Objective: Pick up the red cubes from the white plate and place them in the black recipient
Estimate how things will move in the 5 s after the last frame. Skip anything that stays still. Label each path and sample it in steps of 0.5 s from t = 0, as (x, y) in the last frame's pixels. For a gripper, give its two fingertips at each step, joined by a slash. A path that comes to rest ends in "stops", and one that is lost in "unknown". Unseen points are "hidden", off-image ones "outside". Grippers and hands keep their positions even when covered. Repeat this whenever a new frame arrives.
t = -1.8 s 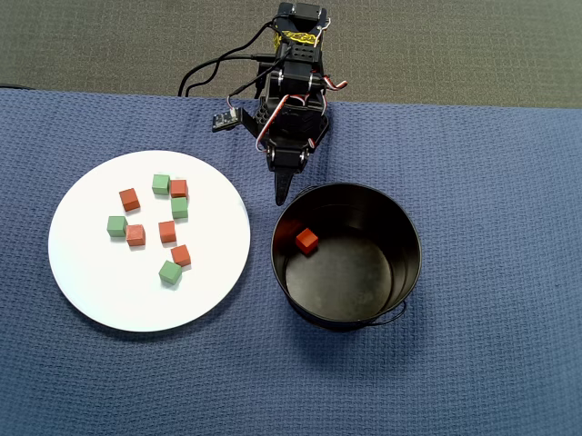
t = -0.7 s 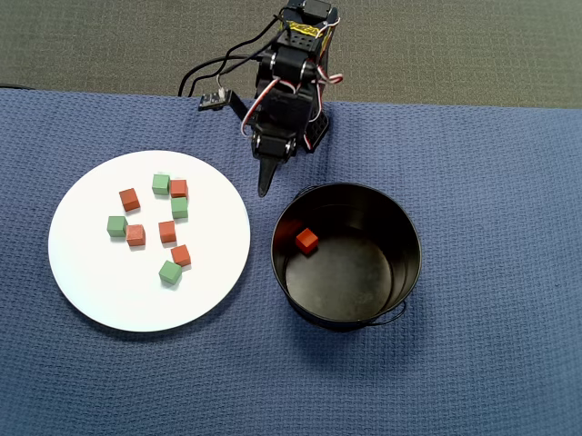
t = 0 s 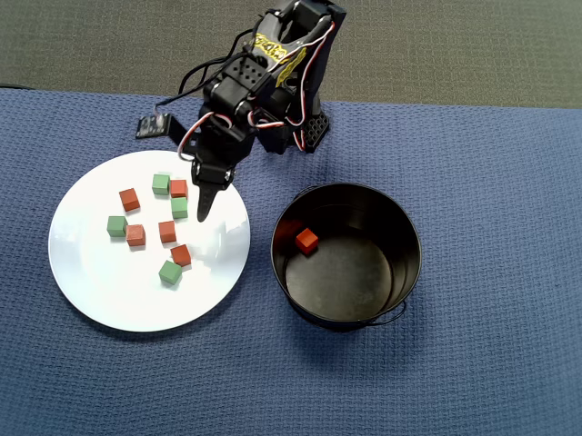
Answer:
red cube: (167, 232) (167, 232) (167, 232) (166, 232) (166, 232) (166, 232) (164, 233) (163, 233) (164, 231) (160, 225) (156, 218)
red cube: (181, 255) (181, 255) (181, 255) (181, 255) (181, 254) (180, 253) (172, 256) (164, 259) stops
gripper: (202, 203)/(201, 214) (190, 213)/(195, 226) (180, 223)/(183, 237) (174, 225)/(175, 239) (182, 216)/(183, 230) (189, 221)/(191, 235) (172, 229)/(173, 243) (169, 227)/(170, 241) (160, 225)/(161, 239) (161, 224)/(161, 228) (156, 214)/(156, 217)

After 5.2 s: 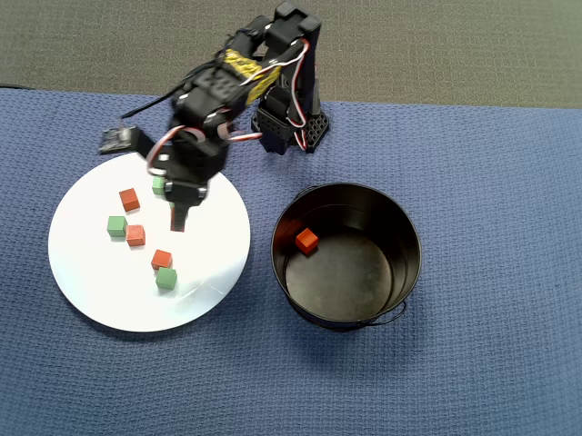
red cube: (178, 221) (287, 235) (335, 236) (339, 252) (343, 268) stops
gripper: (179, 218)/(179, 220) (291, 234)/(291, 236) (335, 233)/(337, 236) (289, 233)/(296, 251) (169, 227)/(163, 245) (145, 235)/(134, 251) (143, 244)/(134, 258) (145, 247)/(138, 260) (149, 251)/(144, 265) (162, 253)/(157, 266) (164, 251)/(162, 258)

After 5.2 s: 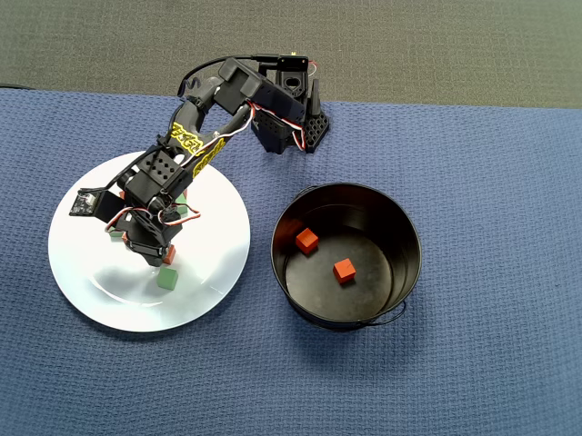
red cube: (166, 254) (170, 242) (334, 245) (357, 273) (357, 273) (357, 273) (357, 273) (357, 273) (357, 273) (362, 273) (368, 272)
red cube: (133, 236) (133, 236) (133, 236) (133, 236) (133, 236) (133, 236) (135, 237) (133, 236) (148, 232) (282, 257) (331, 292)
gripper: (164, 251)/(163, 254) (170, 240)/(168, 243) (321, 244)/(322, 247) (260, 246)/(259, 268) (160, 231)/(156, 246) (152, 226)/(148, 241) (145, 228)/(138, 242) (132, 232)/(131, 235) (148, 230)/(147, 232) (296, 235)/(296, 237) (229, 225)/(227, 240)

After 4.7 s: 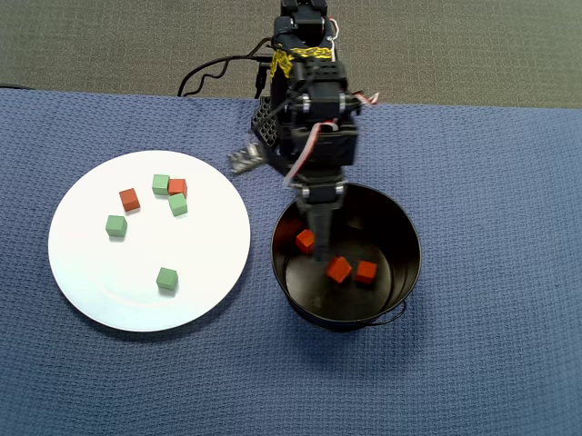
red cube: (341, 268) (342, 267) (342, 267) (342, 267) (342, 267) (342, 267) (342, 267) (342, 267) (339, 268) (322, 272) (322, 272)
red cube: (337, 271) (327, 306) stops
red cube: (129, 200) (129, 200) (129, 200) (129, 200) (127, 199) (126, 198) (125, 202) (154, 214) (262, 241) (355, 258) (355, 258)
gripper: (314, 233)/(321, 255) (167, 210)/(165, 219) (139, 200)/(149, 220) (132, 193)/(142, 213) (128, 193)/(139, 212) (116, 195)/(123, 208) (111, 196)/(113, 198) (129, 210)/(130, 213) (267, 237)/(268, 239) (262, 228)/(267, 250) (173, 198)/(172, 202)

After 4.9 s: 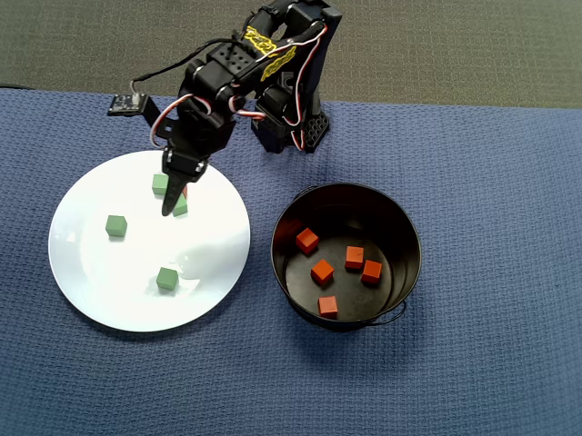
red cube: (322, 272) (322, 272) (322, 272) (322, 272) (322, 272) (322, 272) (322, 272) (322, 272) (322, 272) (324, 279) (328, 290)
red cube: (177, 188) (177, 188) (177, 188) (177, 188) (177, 187) (177, 187) (177, 187) (175, 186) (218, 202) (312, 234) (352, 243)
green cube: (178, 203) (178, 203) (178, 203) (178, 203) (178, 203) (171, 203) (168, 203) (168, 208) stops
gripper: (169, 198)/(166, 208) (221, 197)/(221, 198) (229, 192)/(230, 202) (218, 181)/(219, 190) (199, 181)/(200, 195) (184, 182)/(185, 199) (178, 180)/(179, 192) (175, 180)/(175, 183) (203, 193)/(203, 195) (321, 219)/(333, 238) (220, 188)/(219, 190)

